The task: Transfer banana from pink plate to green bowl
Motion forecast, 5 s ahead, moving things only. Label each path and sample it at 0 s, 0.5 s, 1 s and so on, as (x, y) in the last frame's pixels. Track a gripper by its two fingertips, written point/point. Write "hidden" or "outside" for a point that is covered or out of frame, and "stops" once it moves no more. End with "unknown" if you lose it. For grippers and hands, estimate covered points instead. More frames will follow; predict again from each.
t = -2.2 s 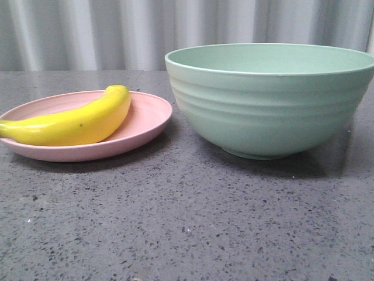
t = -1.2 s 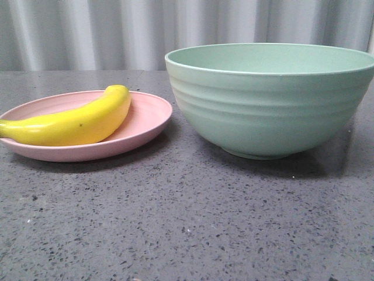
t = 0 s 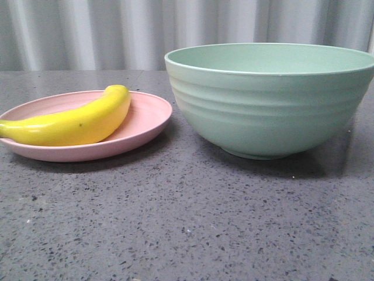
yellow banana: (74, 121) (74, 121) (74, 121) (74, 121) (74, 121) (74, 121) (73, 122) (83, 89) (134, 56) (194, 23) (203, 25)
left black gripper: outside outside outside outside outside (120, 128)/(73, 115) (108, 137)/(79, 118) (119, 100)/(90, 83) (175, 66)/(144, 48) (243, 32)/(207, 13) (252, 33)/(215, 14)

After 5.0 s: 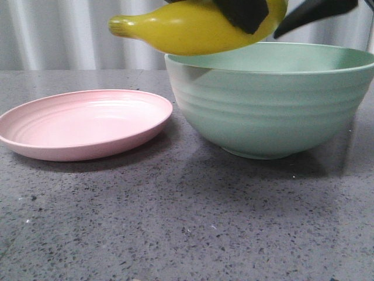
yellow banana: (203, 25) (200, 11) (245, 37) (270, 67) (271, 75) (272, 77) stops
right black gripper: (275, 37)/(260, 12) (265, 27)/(248, 6) (299, 11)/(264, 3) (310, 20)/(265, 5) outside outside outside outside outside outside outside

